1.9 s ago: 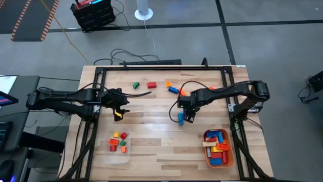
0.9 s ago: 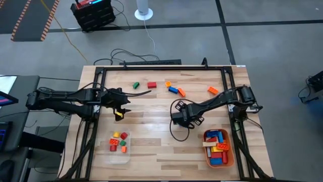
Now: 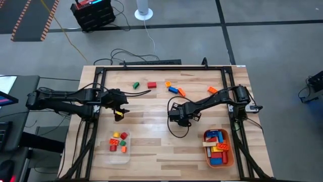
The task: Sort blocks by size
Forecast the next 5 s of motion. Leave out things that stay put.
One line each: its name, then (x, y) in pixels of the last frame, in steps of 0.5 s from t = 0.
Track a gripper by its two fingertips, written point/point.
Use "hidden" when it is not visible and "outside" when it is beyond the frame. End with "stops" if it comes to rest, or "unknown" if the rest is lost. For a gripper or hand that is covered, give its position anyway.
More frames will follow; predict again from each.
small blue block: hidden hidden hidden hidden hidden (148, 123) (139, 129) (130, 134) (124, 141) stops
robot's left gripper: (129, 104)/(130, 111) (128, 104)/(130, 111) (129, 104)/(130, 111) (131, 104)/(132, 111) (135, 113)/(133, 122) (136, 116)/(134, 125) (127, 101)/(128, 110) (119, 95)/(121, 103) (120, 98)/(123, 106) (125, 91)/(128, 98) (132, 83)/(136, 89)
robot's right gripper: (188, 112)/(181, 109) (189, 110)/(185, 107) (202, 114)/(199, 109) (197, 124)/(195, 119) (164, 130)/(162, 123) (149, 127)/(148, 121) (139, 134)/(137, 128) (124, 143)/(122, 136) (128, 137)/(125, 128) (158, 121)/(157, 112) (161, 122)/(162, 113)

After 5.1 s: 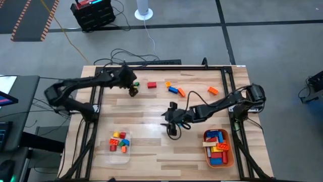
small green block: (136, 85) hidden hidden hidden hidden (120, 138) stops
red rectangular block: (152, 85) (152, 85) (152, 85) (152, 85) (152, 85) (152, 85) (152, 85) (152, 85) (152, 87) (155, 102) (158, 113)
robot's left gripper: (133, 83)/(137, 88) (136, 83)/(140, 88) (135, 85)/(136, 87) (122, 122)/(122, 124) (116, 129)/(116, 137) (138, 101)/(138, 110) (150, 84)/(151, 91) (153, 83)/(154, 90) (151, 85)/(151, 88) (155, 100)/(154, 103) (158, 111)/(157, 114)
robot's right gripper: (161, 124)/(161, 115) (160, 129)/(161, 119) (161, 128)/(162, 119) (162, 126)/(164, 117) (162, 125)/(164, 116) (163, 126)/(165, 117) (163, 127)/(165, 118) (163, 128)/(165, 119) (165, 128)/(166, 119) (164, 117)/(165, 109) (164, 118)/(162, 110)

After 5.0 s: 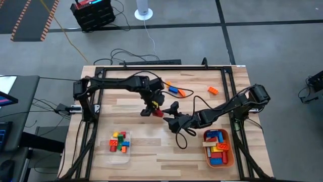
red rectangular block: (158, 113) (159, 113) (162, 112) (164, 113) (174, 119) (200, 133) hidden hidden (227, 153) stops
wide orange studded brick: (223, 146) (223, 146) (223, 146) (223, 146) (223, 146) (223, 146) (223, 146) (222, 153) (221, 162) stops
robot's left gripper: (158, 111)/(157, 114) (159, 111)/(158, 115) (162, 111)/(160, 114) (164, 111)/(162, 114) (159, 104)/(156, 111) (150, 107)/(149, 115) (145, 107)/(144, 115) (145, 106)/(144, 114) (147, 105)/(147, 113) (145, 113)/(145, 120) (145, 114)/(145, 122)
robot's right gripper: (164, 118)/(162, 110) (164, 120)/(163, 112) (164, 119)/(163, 111) (164, 116)/(163, 111) (166, 119)/(166, 114) (200, 134)/(200, 128) (214, 136)/(217, 130) (213, 139)/(217, 132) (179, 118)/(184, 112) (175, 121)/(180, 115) (174, 122)/(180, 116)

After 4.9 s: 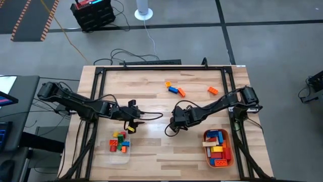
long light blue block: hidden hidden hidden hidden (205, 135) hidden hidden hidden (221, 142) stops
robot's right gripper: (174, 122)/(180, 116) (177, 121)/(183, 115) (177, 122)/(182, 117) (179, 123)/(182, 120) (192, 134)/(193, 130) (219, 139)/(222, 134) (218, 127)/(222, 122) (210, 105)/(214, 100) (211, 98)/(216, 94) (209, 94)/(214, 88) (213, 94)/(216, 88)

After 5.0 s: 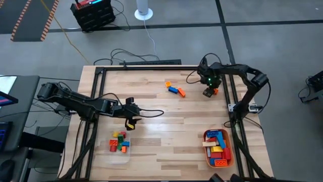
orange studded brick: (213, 90) (210, 97) (211, 125) (216, 133) (220, 141) stops
robot's left gripper: (141, 111)/(142, 119) (140, 111)/(141, 118) (139, 111)/(140, 118) (139, 111)/(139, 118) (140, 111)/(140, 118) (139, 111)/(140, 118) (139, 111)/(139, 118) (136, 111)/(137, 119) stops
robot's right gripper: (213, 94)/(216, 88) (209, 100)/(212, 96) (210, 123)/(212, 119) (216, 138)/(220, 133) (215, 137)/(220, 130) (191, 109)/(195, 103) (175, 93)/(178, 87) (171, 92)/(173, 86) (174, 93)/(176, 88) (175, 94)/(176, 90) (183, 104)/(183, 100)

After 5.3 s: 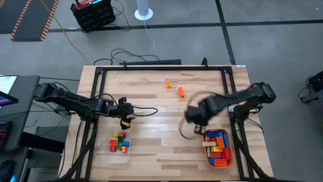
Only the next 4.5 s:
robot's right gripper: (200, 122)/(201, 118) (215, 146)/(217, 142) (220, 149)/(223, 145) (208, 135)/(213, 128) (187, 103)/(190, 98) (180, 92)/(186, 87) (179, 95)/(185, 90) (185, 97)/(187, 94) (207, 119)/(208, 116) (223, 148)/(225, 144)

